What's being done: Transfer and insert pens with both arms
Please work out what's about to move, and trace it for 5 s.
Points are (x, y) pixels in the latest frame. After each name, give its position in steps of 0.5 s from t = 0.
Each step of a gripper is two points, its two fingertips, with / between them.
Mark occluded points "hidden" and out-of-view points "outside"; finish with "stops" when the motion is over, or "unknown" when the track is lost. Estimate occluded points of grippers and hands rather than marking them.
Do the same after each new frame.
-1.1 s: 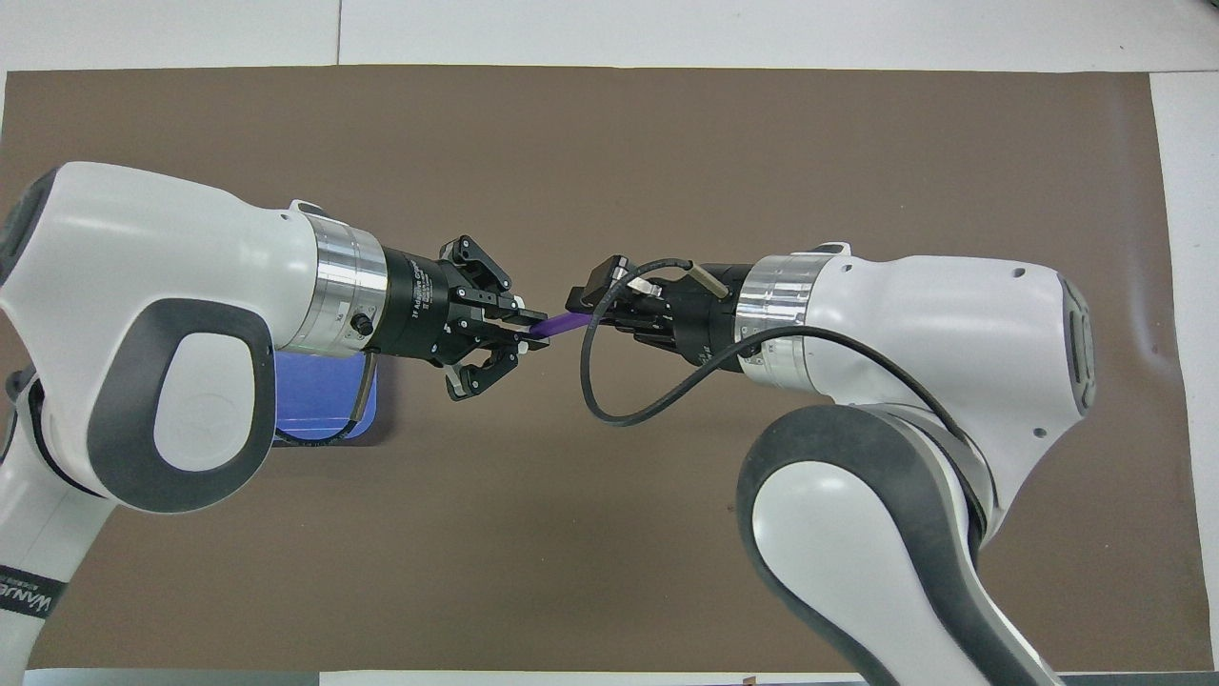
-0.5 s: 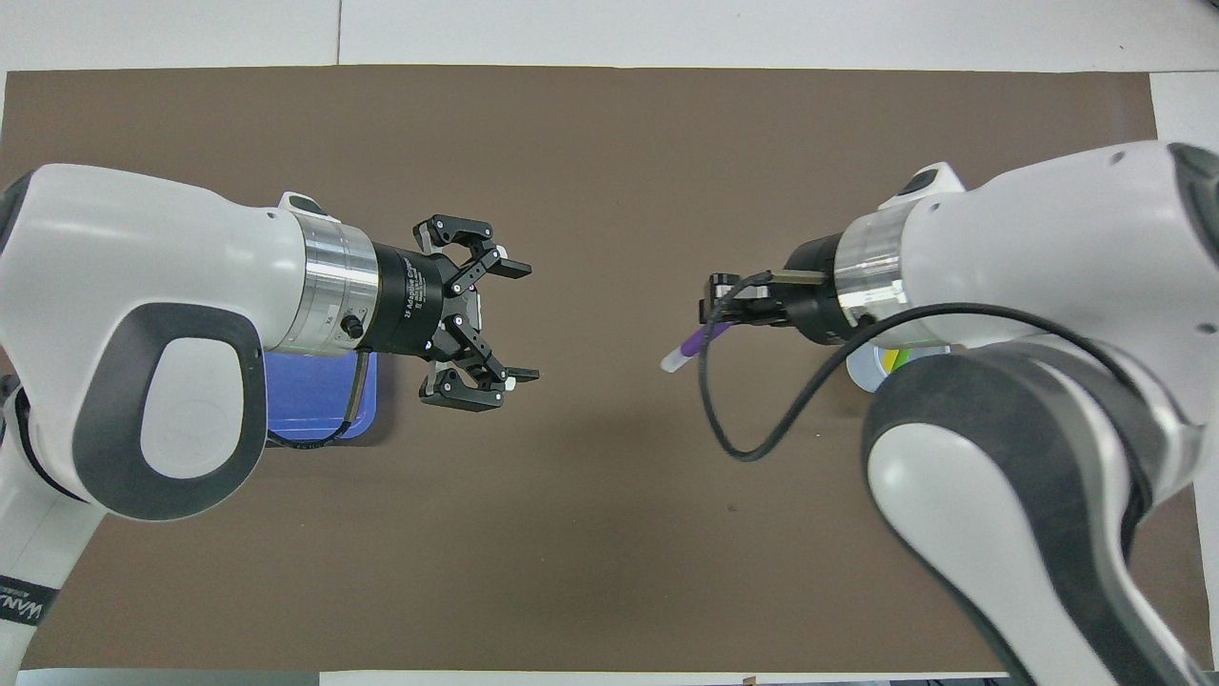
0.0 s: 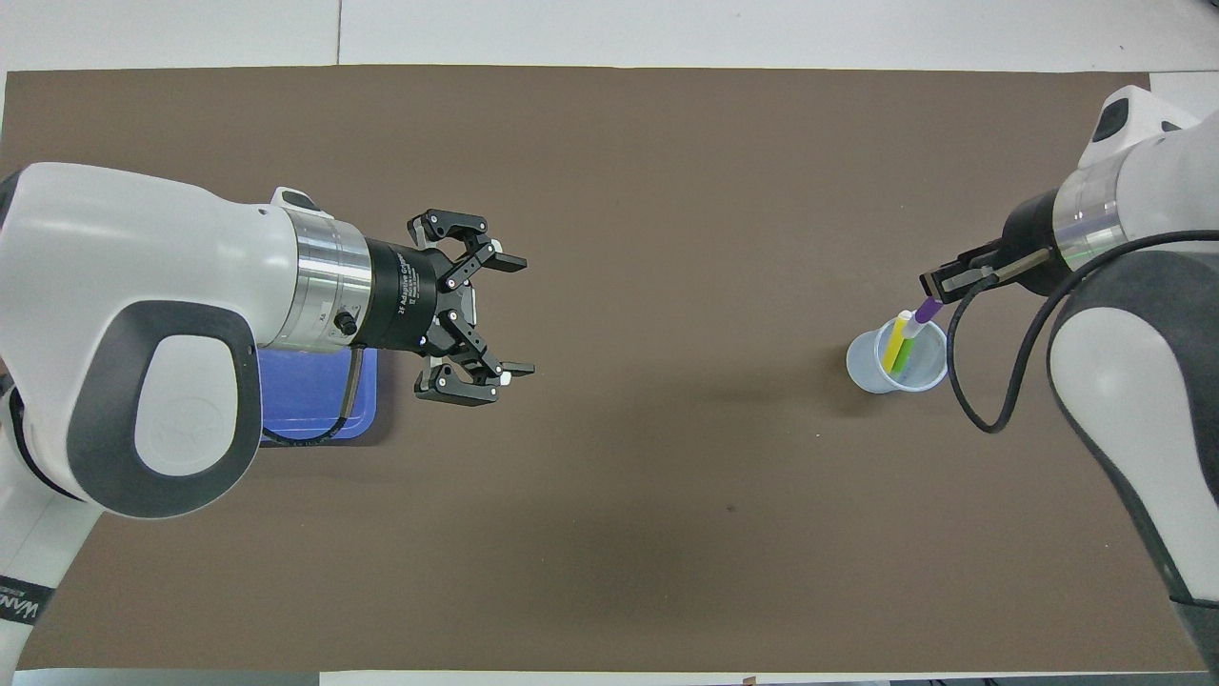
purple pen: (924, 314) (919, 326) (902, 343) stops
robot's left gripper: (516, 266)/(524, 362) (514, 263)/(522, 360) (503, 259)/(504, 355) (430, 272)/(397, 358) (317, 293)/(247, 351) (193, 323)/(89, 346) (138, 353)/(28, 343) (163, 320)/(56, 320) (177, 325)/(72, 325) stops
robot's right gripper: (942, 276)/(928, 283) (930, 289)/(917, 296) (921, 309)/(902, 320) (980, 279)/(910, 315) (1066, 301)/(988, 338) (1107, 313)/(1023, 351) (1124, 321)/(1029, 346) (1132, 325)/(1035, 351) (1151, 348)/(1051, 376) (1155, 357)/(1054, 384) (1113, 353)/(1011, 374)

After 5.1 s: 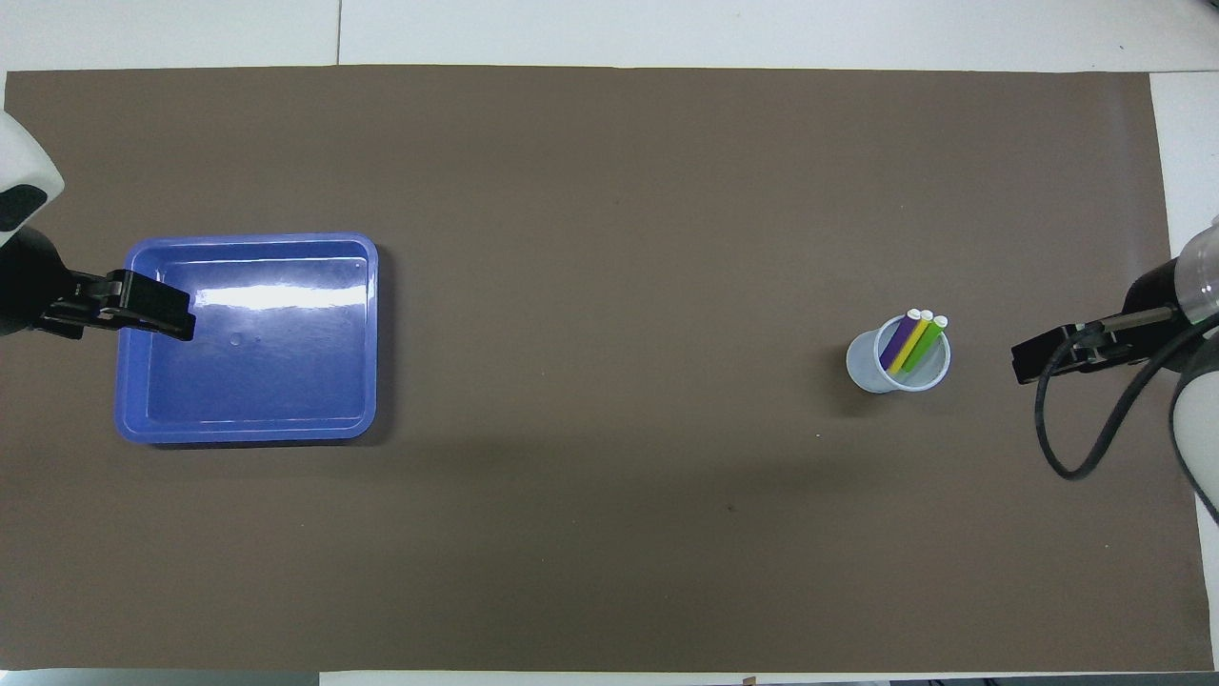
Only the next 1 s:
robot's right gripper: (1124, 351)/(1022, 369) (1134, 345)/(1031, 358) (1142, 332)/(1038, 345)

